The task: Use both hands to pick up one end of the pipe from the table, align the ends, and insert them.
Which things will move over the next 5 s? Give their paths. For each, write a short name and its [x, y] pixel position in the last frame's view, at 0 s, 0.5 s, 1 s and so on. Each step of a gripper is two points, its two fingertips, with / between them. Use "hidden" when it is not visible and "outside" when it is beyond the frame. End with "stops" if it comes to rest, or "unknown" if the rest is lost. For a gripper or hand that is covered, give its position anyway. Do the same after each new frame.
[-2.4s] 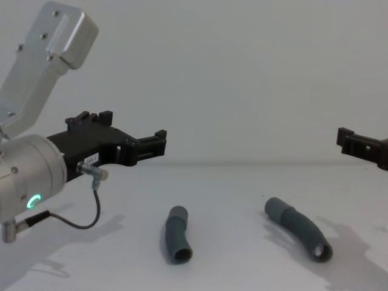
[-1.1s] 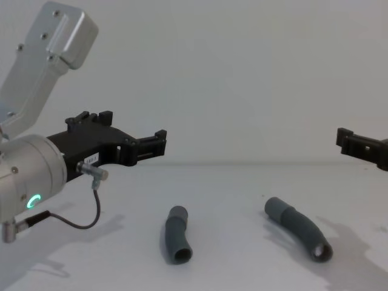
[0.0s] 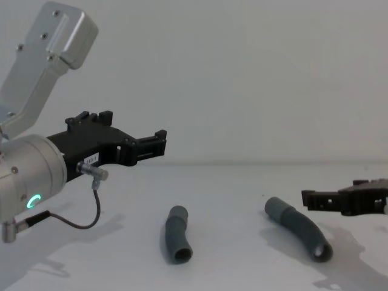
grey corrugated hose: [299, 228] [299, 228] [299, 228] [300, 228] [301, 229] [307, 220] [314, 195] [320, 162] [328, 136] [346, 146] [355, 159]
right gripper: [306, 199]/[358, 189] [292, 212]/[335, 205] [284, 222]/[322, 215] [288, 230]/[319, 220] [295, 232]/[315, 222] [299, 222]/[317, 214] [304, 197]/[320, 188] [311, 165]/[322, 153] [321, 141]/[328, 124] [340, 155]/[341, 133] [350, 170]/[347, 145]

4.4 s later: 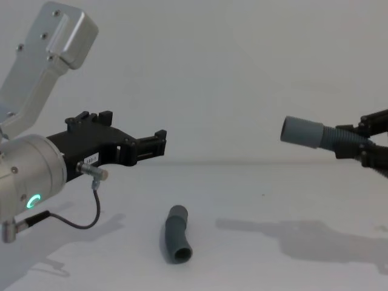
grey corrugated hose: [344, 143] [355, 159] [357, 160] [360, 162] stops
left gripper: [161, 142]/[107, 120] [161, 142]/[107, 120] [175, 114]/[117, 96] [188, 85]/[127, 72] [212, 64]/[148, 56] [239, 60]/[172, 56] [244, 66]/[173, 64] [245, 82]/[170, 81] [242, 108]/[167, 109] [236, 132]/[162, 133] [229, 157]/[154, 154]
right gripper: [338, 151]/[339, 130] [349, 170]/[346, 145] [353, 171]/[350, 147] [356, 173]/[353, 149] stops

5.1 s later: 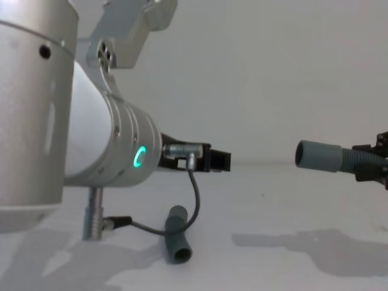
grey hose with white connector: [178, 234] [178, 234] [178, 234] [178, 234] [178, 234] [178, 234] [178, 234] [178, 234] [182, 234] [189, 234] [194, 221]
left gripper: [227, 162]/[152, 159] [212, 182]/[136, 179] [207, 192]/[133, 188] [204, 200]/[132, 196] [209, 203]/[139, 199] [215, 207]/[148, 203] [224, 214]/[157, 211] [228, 222]/[161, 217] [223, 226]/[169, 221] [215, 228]/[181, 223] [210, 216]/[190, 212]

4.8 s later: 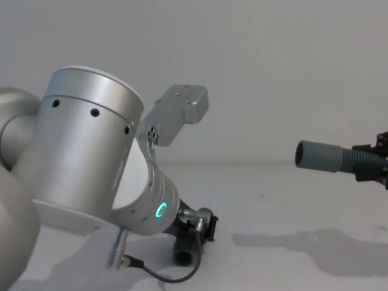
grey hose with white connector: [193, 235] [197, 201] [200, 168] [204, 135] [188, 108] [180, 96] [184, 103] [188, 111] [195, 120] [205, 129] [214, 136]
left gripper: [210, 229]/[189, 224] [210, 198]/[192, 193] [210, 168]/[196, 162] [210, 138]/[199, 132] [192, 111]/[183, 106] [181, 99]/[174, 93] [183, 107]/[177, 101] [186, 115]/[180, 109] [191, 124]/[185, 118] [200, 134]/[195, 128] [208, 141]/[204, 134]

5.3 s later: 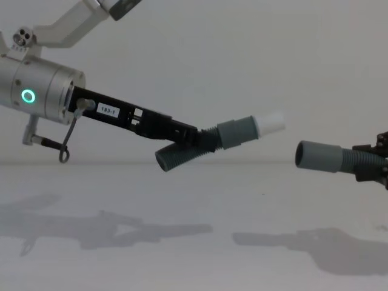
grey hose with white connector: [219, 139] [219, 145] [219, 151] [219, 160] [219, 169] [219, 174] [221, 172] [224, 169] [229, 167] [234, 166] [238, 165]
left gripper: [213, 144]/[209, 137] [213, 150]/[209, 143] [213, 156]/[210, 150] [213, 166]/[210, 159] [212, 175]/[209, 167] [212, 179]/[210, 172] [213, 177]/[211, 170] [217, 175]/[215, 167] [223, 174]/[220, 166] [229, 172]/[226, 166] [232, 171]/[229, 165]

